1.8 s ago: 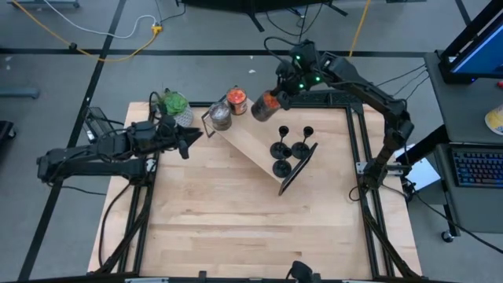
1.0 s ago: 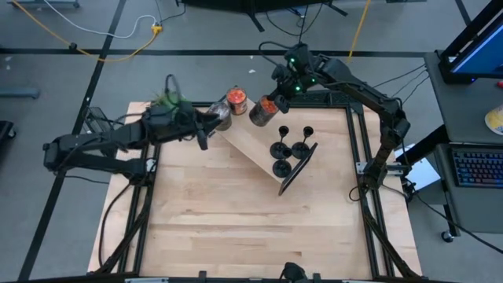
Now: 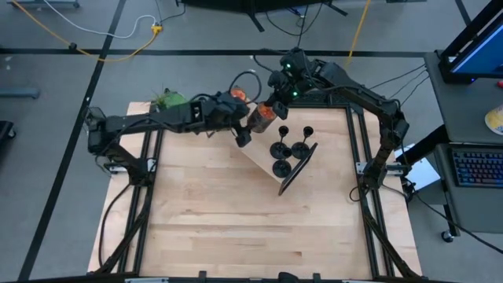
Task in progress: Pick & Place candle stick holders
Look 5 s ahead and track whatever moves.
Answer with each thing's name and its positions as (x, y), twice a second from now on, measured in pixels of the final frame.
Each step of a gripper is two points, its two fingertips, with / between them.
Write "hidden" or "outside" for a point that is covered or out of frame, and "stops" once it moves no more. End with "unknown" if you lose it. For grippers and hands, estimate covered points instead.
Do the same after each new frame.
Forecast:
orange candle in a dark glass jar: (262, 117) (261, 122) (260, 122) (255, 119) (252, 118) (251, 119) (250, 120) (250, 121) stops
robot's left gripper: (249, 108)/(256, 124) (256, 108)/(265, 128) (257, 107)/(266, 127) (256, 107)/(265, 123) (248, 101)/(261, 114) (252, 109)/(266, 120) (247, 110)/(263, 120) (246, 111)/(262, 119) (245, 110)/(263, 120) (244, 107)/(262, 118) (238, 98)/(257, 109)
robot's right gripper: (265, 104)/(265, 104) (263, 108)/(263, 108) (259, 112)/(259, 112) (260, 111)/(260, 110) (268, 98)/(269, 96) (269, 96)/(270, 94) (271, 98)/(271, 96) stops

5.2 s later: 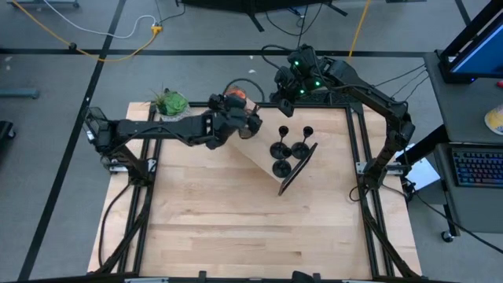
robot's left gripper: (236, 92)/(256, 104) (241, 105)/(259, 119) (254, 128)/(260, 134) (262, 132)/(262, 132) (258, 126)/(259, 127) (254, 124)/(255, 124) (242, 114)/(243, 114) (214, 117)/(214, 118) (199, 128)/(199, 128) (189, 135)/(189, 136) (190, 144)/(190, 145)
robot's right gripper: (271, 100)/(272, 98) (271, 100)/(272, 98) (271, 100)/(272, 98) (272, 100)/(273, 98) (272, 100)/(273, 98) (272, 100)/(273, 98) (273, 101)/(274, 98) (290, 90)/(290, 89) (314, 103)/(314, 103) (326, 117)/(326, 117) (331, 129)/(331, 129)

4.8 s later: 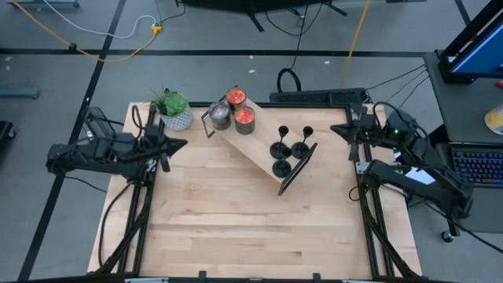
robot's left gripper: (188, 141)/(188, 141) (191, 151)/(191, 152) (196, 159)/(196, 159) (197, 166)/(197, 167) (197, 164)/(197, 166) (197, 169)/(196, 171) stops
robot's right gripper: (329, 126)/(329, 126) (333, 134)/(333, 134) (331, 139)/(331, 139) (322, 144)/(322, 144) (328, 131)/(328, 131) (326, 132)/(326, 132) (326, 128)/(326, 128) stops

